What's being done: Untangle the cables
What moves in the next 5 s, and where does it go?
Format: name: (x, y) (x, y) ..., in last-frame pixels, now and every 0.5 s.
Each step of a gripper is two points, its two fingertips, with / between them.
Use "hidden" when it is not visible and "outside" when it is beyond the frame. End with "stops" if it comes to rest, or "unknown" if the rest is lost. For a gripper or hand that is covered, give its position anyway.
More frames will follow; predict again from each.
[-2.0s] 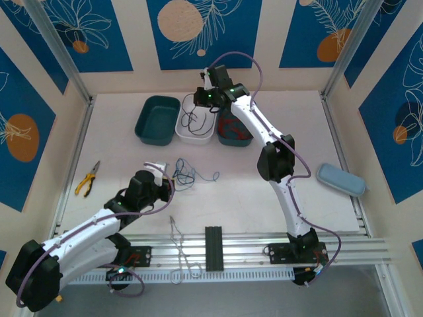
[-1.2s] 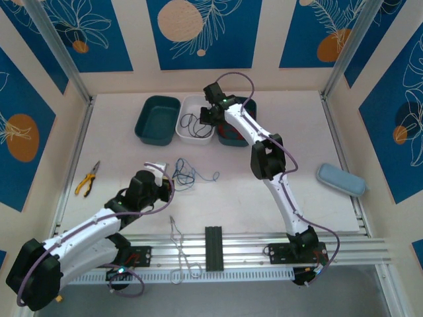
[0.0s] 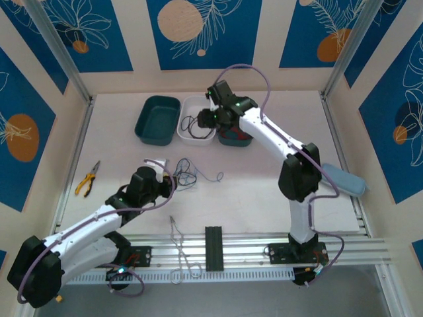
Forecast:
black cable: (185, 174) (188, 175) (188, 175) (188, 175) (188, 175) (188, 175) (189, 174) (192, 172) (193, 160) (195, 153) (194, 154)
light blue cable: (184, 174) (188, 176) (188, 177) (188, 177) (188, 177) (188, 177) (188, 177) (189, 176) (189, 166) (191, 162) (192, 164)
robot's left gripper: (172, 177)/(175, 177) (177, 177)/(179, 177) (183, 175)/(184, 175) (182, 176)/(184, 176) (183, 176)/(183, 176) (182, 176)/(183, 176) (182, 177)/(183, 177) (182, 177)/(183, 177) (178, 179)/(186, 178) (168, 167)/(185, 171) (173, 153)/(186, 158)
robot's right gripper: (203, 122)/(213, 122) (203, 162)/(213, 161) (196, 170)/(205, 171) (192, 173)/(199, 174) (191, 169)/(196, 170) (193, 168)/(195, 169) (193, 167)/(195, 167) (195, 163)/(195, 163) (196, 148)/(196, 148) (199, 143)/(199, 143) (198, 144)/(198, 144)

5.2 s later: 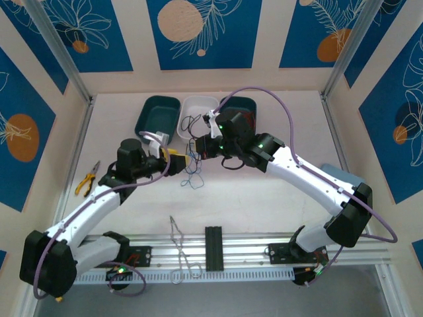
black cable: (194, 155) (192, 156) (201, 146) (226, 139) (243, 136) (251, 127) (268, 110) (310, 85) (281, 89) (236, 90) (207, 82)
light blue cable: (192, 165) (190, 165) (189, 163) (192, 163) (186, 171) (180, 176) (176, 178) (176, 182) (177, 182) (181, 182) (182, 182)
light blue cable: (192, 176) (192, 176) (191, 171) (206, 166) (210, 170) (208, 173) (206, 176) stops
robot's left gripper: (177, 153)/(187, 157) (186, 157)/(189, 159) (181, 162)/(181, 162) (173, 168)/(173, 168) (164, 176)/(164, 176) (161, 176)/(161, 176) (160, 178)/(160, 178) (158, 180)/(159, 180) (162, 176)/(162, 176) (166, 171)/(166, 171) (169, 173)/(169, 173)
robot's right gripper: (197, 145)/(197, 145) (196, 145)/(196, 145) (216, 135)/(216, 135) (245, 128)/(245, 128) (265, 116)/(265, 116) (287, 104)/(287, 104) (294, 81)/(294, 81) (342, 60)/(342, 60) (299, 74)/(299, 74) (239, 72)/(239, 72) (211, 55)/(211, 55)

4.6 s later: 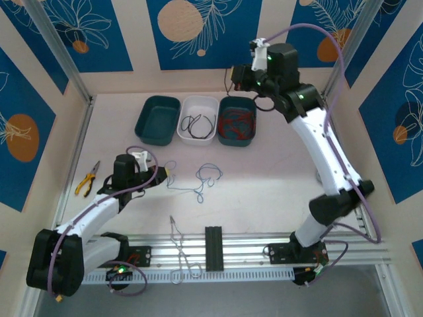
black cable: (231, 89) (203, 81) (195, 100) (192, 116) (194, 122) (194, 125) stops
robot's left gripper: (167, 172)/(167, 172) (169, 172)/(169, 172) (169, 173)/(169, 173) (170, 175)/(171, 174) (167, 175)/(170, 174) (167, 175)/(169, 175) (166, 176)/(170, 175) (161, 181)/(170, 177) stops
robot's right gripper: (234, 71)/(234, 71) (208, 56)/(208, 56) (196, 73)/(197, 73) (192, 97)/(192, 97) (197, 118)/(197, 118) (201, 125)/(203, 125) (195, 115)/(207, 114) (201, 152)/(213, 151) (188, 171)/(200, 171) (180, 168)/(190, 169) (177, 169)/(178, 170)

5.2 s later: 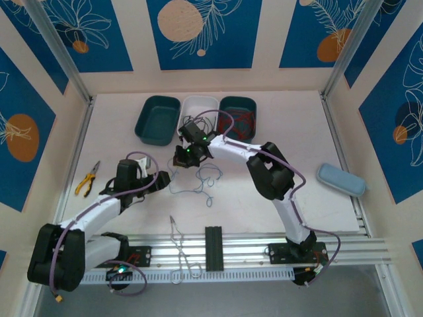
light blue cable: (184, 183) (173, 164) (170, 156) (172, 147) (166, 153) (166, 149) (166, 145) (166, 142) (158, 139) (149, 129) (151, 111)
light blue cable: (208, 177) (207, 177) (205, 178) (201, 176) (187, 173) (186, 170) (186, 172) (186, 174) (189, 171) (216, 167) (238, 165)
robot's left gripper: (157, 182)/(168, 178) (161, 175)/(174, 173) (170, 166)/(171, 166) (162, 163)/(162, 163) (153, 144)/(153, 144) (158, 134)/(158, 134) (161, 130)/(161, 130) (163, 131)/(163, 131) (152, 125)/(152, 125) (132, 107)/(132, 107) (141, 83)/(141, 83)
robot's right gripper: (176, 165)/(176, 165) (170, 141)/(170, 141) (169, 134)/(169, 134) (194, 111)/(194, 111) (228, 125)/(234, 126) (213, 163)/(224, 159) (190, 175)/(199, 164) (181, 166)/(185, 160) (200, 167)/(200, 167) (232, 162)/(232, 162) (247, 163)/(247, 163)

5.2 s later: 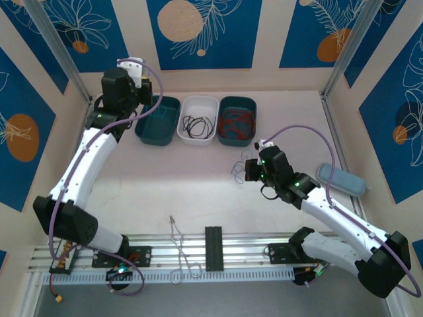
light blue cable: (155, 104) (157, 112) (158, 116) stops
light blue cable: (243, 166) (243, 162) (242, 159) (236, 152) (226, 145) (217, 150) (217, 147) (222, 139) (211, 136) (177, 123) (148, 107)
robot's left gripper: (144, 80)/(144, 80) (150, 87)/(150, 87) (148, 98)/(164, 99) (157, 113)/(172, 117) (192, 149)/(201, 163) (204, 153)/(210, 168) (213, 152)/(216, 161) (203, 145)/(203, 145) (147, 122)/(147, 122) (133, 95)/(133, 95) (125, 64)/(125, 64)
robot's right gripper: (249, 162)/(249, 162) (249, 157)/(249, 157) (249, 150)/(249, 150) (245, 137)/(245, 137) (230, 132)/(230, 132) (221, 134)/(221, 133) (220, 133)/(220, 133) (240, 130)/(240, 130) (272, 143)/(272, 143) (248, 146)/(258, 148) (242, 147)/(262, 150)

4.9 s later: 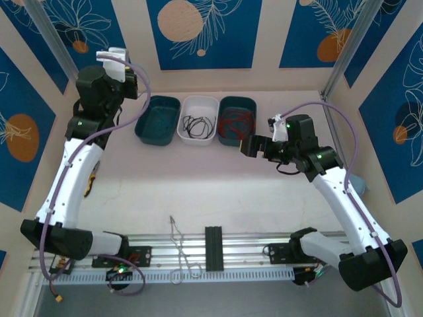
light blue cable: (147, 111) (152, 102) (155, 98) (159, 99) (158, 102) (161, 108) (163, 114) (161, 118) stops
robot's left gripper: (128, 67)/(128, 67) (129, 50)/(129, 50) (132, 45)/(132, 45) (134, 52)/(134, 52) (137, 63)/(137, 63) (147, 82)/(147, 82) (151, 99)/(151, 99) (144, 114)/(147, 114) (141, 114)/(152, 113) (120, 124)/(145, 121) (109, 164)/(134, 159)
robot's right gripper: (242, 146)/(262, 149) (246, 149)/(267, 152) (249, 147)/(271, 151) (249, 147)/(271, 152) (249, 149)/(271, 153) (249, 149)/(270, 154) (249, 150)/(270, 155) (248, 151)/(269, 156) (249, 152)/(270, 157) (263, 157)/(286, 164) (272, 161)/(296, 166)

